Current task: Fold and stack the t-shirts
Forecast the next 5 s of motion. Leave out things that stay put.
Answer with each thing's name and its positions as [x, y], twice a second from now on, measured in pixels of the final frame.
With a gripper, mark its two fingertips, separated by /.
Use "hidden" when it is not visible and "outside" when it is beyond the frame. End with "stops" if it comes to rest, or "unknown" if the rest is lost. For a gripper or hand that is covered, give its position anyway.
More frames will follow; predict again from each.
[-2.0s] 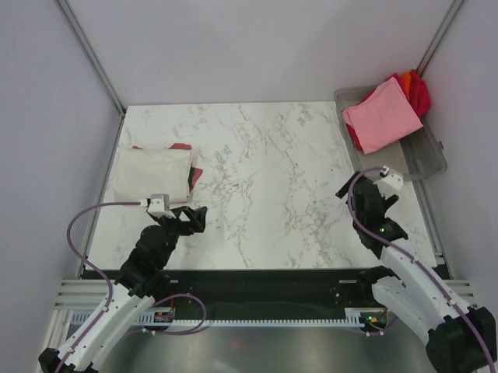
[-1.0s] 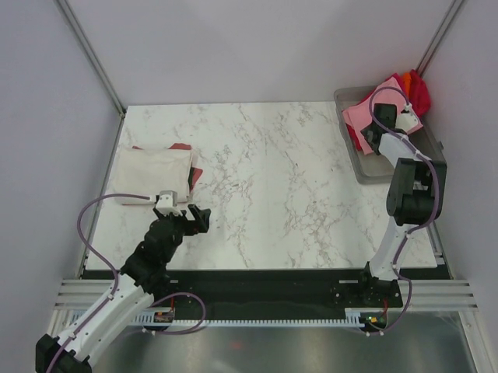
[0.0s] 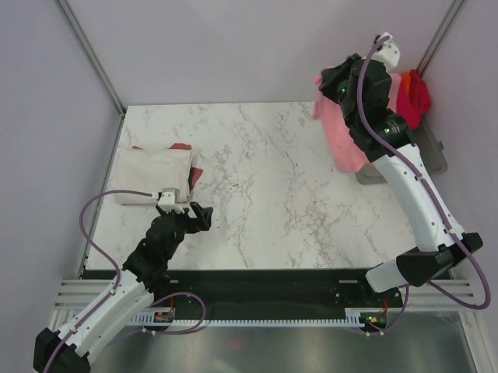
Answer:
pink t-shirt: [354, 118] [264, 134] [272, 157] [272, 157] [278, 180] [280, 190] [280, 190] [280, 193] [277, 195] [267, 204] [261, 210]
stack of folded t-shirts with cream top: [156, 175] [156, 175] [156, 175] [156, 175] [145, 172] [141, 170] stops
robot's left gripper: [189, 208]/[211, 207] [187, 207]/[209, 206] [188, 209]/[212, 207] [188, 185]/[211, 178] [171, 181]/[187, 166] [214, 181]/[233, 173] [274, 170]/[294, 171] [288, 181]/[291, 182] [257, 172]/[257, 172] [202, 218]/[219, 212] [202, 205]/[222, 199]
robot's right gripper: [328, 71]/[328, 71] [301, 140]/[321, 144] [295, 183]/[312, 183] [300, 169]/[306, 170] [281, 198]/[297, 195] [311, 181]/[322, 184] [314, 195]/[316, 196] [312, 199]/[312, 199] [316, 202]/[316, 202] [309, 207]/[319, 210] [273, 208]/[280, 206]

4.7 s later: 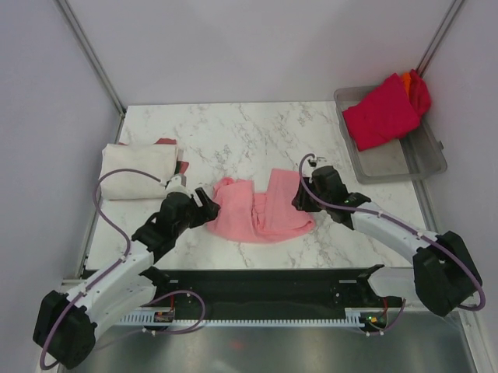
pink t-shirt: [261, 210] [261, 210] [260, 208] [259, 207] [270, 202] [273, 202] [275, 196] [275, 194] [271, 200] [268, 198] [267, 175]
robot's left gripper: [199, 212]/[218, 206] [204, 208]/[220, 204] [206, 206]/[206, 206] [205, 211]/[205, 211] [196, 211]/[213, 205] [217, 216]/[233, 213] [222, 204]/[222, 204] [199, 178]/[199, 178] [158, 149]/[158, 149] [158, 170]/[158, 170] [161, 140]/[161, 140]
robot's right gripper: [293, 203]/[300, 203] [266, 222]/[274, 220] [260, 225]/[272, 222] [267, 219]/[267, 219] [302, 194]/[302, 194] [301, 201]/[301, 201] [306, 196]/[306, 196] [341, 170]/[341, 170] [377, 151]/[377, 151] [398, 170]/[398, 170] [383, 146]/[383, 146]

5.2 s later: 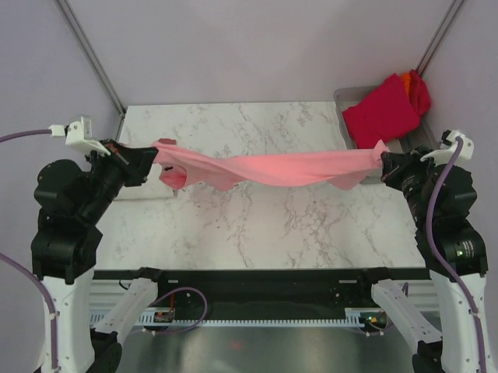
pink t-shirt: [266, 168] [264, 205] [261, 212] [259, 194] stops
robot's left gripper: [156, 146]/[156, 146] [116, 159]/[116, 159] [182, 155]/[182, 155] [182, 122]/[200, 106] [166, 161]/[181, 144] [176, 190]/[192, 179] [191, 219]/[207, 203] [188, 222]/[202, 209] [185, 231]/[199, 215] [184, 234]/[198, 218] [189, 249]/[206, 235]
robot's right gripper: [385, 152]/[385, 152] [423, 164]/[423, 164] [352, 163]/[352, 163] [321, 121]/[339, 131] [340, 160]/[354, 169] [343, 203]/[357, 212] [341, 202]/[359, 214] [345, 211]/[357, 221] [346, 202]/[352, 208] [353, 207]/[353, 207] [355, 205]/[355, 205]

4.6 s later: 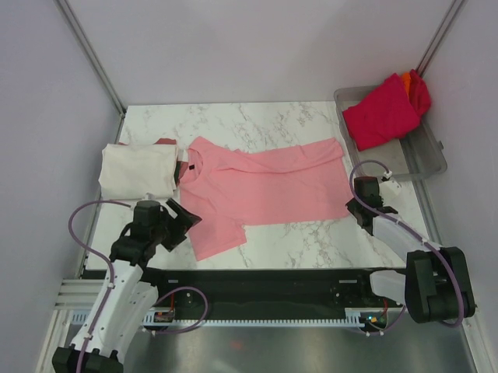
pink t-shirt: [261, 190] [261, 190] [261, 190] [261, 190] [261, 190] [261, 189] [261, 189] [261, 185] [262, 173] [251, 163] [248, 186]
robot's left gripper: [185, 236]/[199, 219] [192, 254]/[207, 243] [193, 259]/[206, 249] [201, 253]/[201, 253] [204, 241]/[204, 241] [201, 237]/[201, 237] [200, 236]/[200, 236] [200, 236]/[200, 236] [183, 179]/[183, 179] [129, 102]/[129, 102] [90, 84]/[90, 84]
robot's right gripper: [354, 205]/[354, 205] [355, 204]/[355, 204] [355, 204]/[355, 204] [354, 205]/[354, 205] [354, 205]/[354, 205] [347, 203]/[353, 209] [350, 208]/[350, 208] [351, 204]/[351, 204] [347, 174]/[347, 174] [383, 124]/[383, 124] [451, 128]/[451, 128]

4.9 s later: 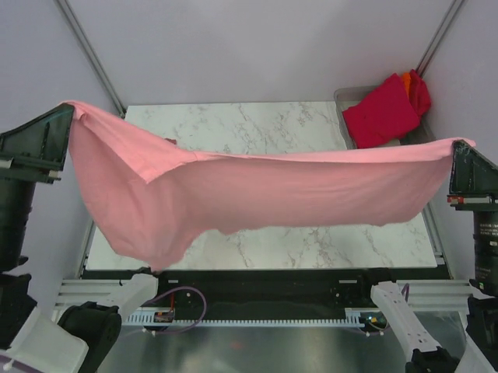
pink t-shirt: [244, 185] [271, 190] [239, 99] [255, 120] [259, 152] [261, 173] [261, 176] [261, 169] [261, 164] stops
robot's left gripper: [73, 97]/[73, 97] [179, 68]/[179, 68] [156, 12]/[156, 12] [195, 107]/[195, 107] [185, 152]/[185, 152] [181, 197]/[181, 197] [185, 199]/[185, 199] [187, 173]/[187, 173] [189, 154]/[189, 154] [192, 147]/[192, 147] [191, 145]/[191, 145]
robot's right gripper: [461, 136]/[461, 136] [366, 101]/[366, 101] [352, 54]/[352, 54] [330, 138]/[330, 138] [336, 173]/[336, 173] [342, 205]/[342, 205] [343, 209]/[343, 209] [345, 198]/[345, 198] [344, 185]/[344, 185] [339, 179]/[339, 179] [341, 174]/[341, 174]

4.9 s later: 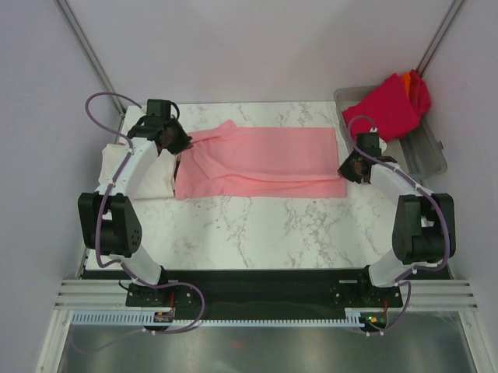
pink t-shirt: [261, 162] [261, 162] [261, 162] [261, 162] [261, 162] [261, 162] [279, 171] [280, 173] stops
robot's left gripper: [191, 145]/[191, 145] [192, 139]/[192, 139] [189, 143]/[203, 130] [189, 181]/[205, 168] [191, 188]/[206, 175] [188, 187]/[204, 174] [186, 207]/[202, 195] [186, 210]/[200, 198] [192, 208]/[202, 199] [198, 201]/[198, 201] [192, 199]/[192, 199]
robot's right gripper: [341, 174]/[341, 174] [339, 168]/[343, 171] [341, 169]/[350, 177] [338, 194]/[345, 204] [337, 189]/[341, 197] [343, 194]/[343, 194] [367, 209]/[367, 209] stops

